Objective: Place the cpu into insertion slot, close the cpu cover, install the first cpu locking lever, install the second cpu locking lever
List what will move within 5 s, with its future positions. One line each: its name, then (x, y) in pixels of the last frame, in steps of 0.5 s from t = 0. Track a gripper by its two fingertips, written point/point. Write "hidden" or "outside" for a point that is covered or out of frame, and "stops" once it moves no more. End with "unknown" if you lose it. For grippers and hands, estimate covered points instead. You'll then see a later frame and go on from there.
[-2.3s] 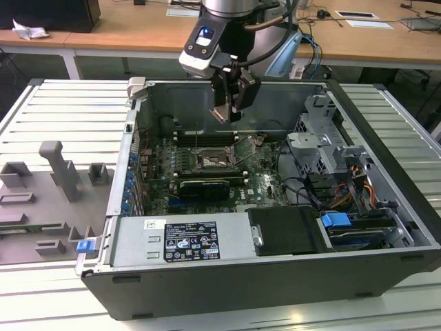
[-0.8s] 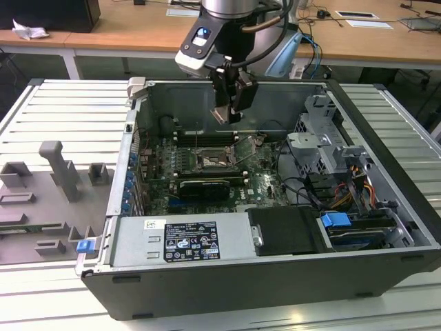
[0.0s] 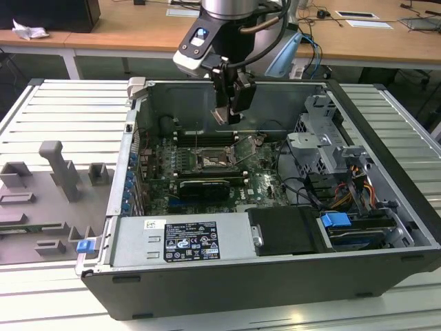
square silver CPU: (225, 114) (225, 116) (225, 117) (225, 119) (224, 121) (224, 124) (224, 126) (224, 127) (224, 128) (223, 130) (223, 132)
gripper: (232, 127)/(223, 113) (232, 128)/(223, 114) (232, 130)/(223, 115) (231, 131)/(223, 117) (231, 134)/(223, 120) (229, 137)/(223, 122) (228, 139)/(223, 124) (228, 140)/(223, 124) (228, 141)/(223, 126) stops

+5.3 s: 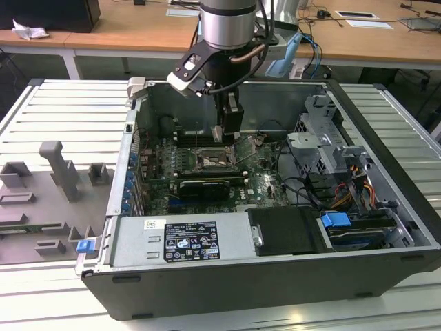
square silver CPU: (223, 133) (222, 137) (221, 141) (221, 144) (220, 146) (220, 148) (219, 149) stops
gripper: (227, 145)/(223, 130) (226, 150)/(223, 135) (225, 153)/(222, 138) (225, 156)/(221, 141) (224, 158)/(221, 143) (224, 160)/(221, 145) (224, 161)/(221, 146) (224, 162)/(220, 147) (222, 163)/(219, 148) stops

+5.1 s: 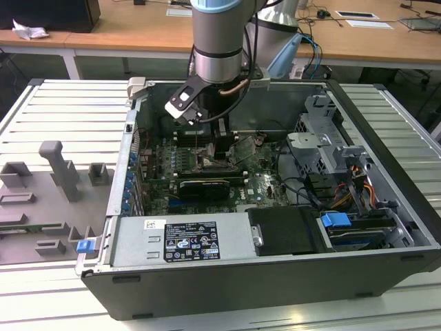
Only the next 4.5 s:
gripper: (220, 161)/(217, 147) (219, 162)/(216, 148) (217, 164)/(214, 149) (214, 163)/(212, 149) (214, 166)/(212, 152) stops

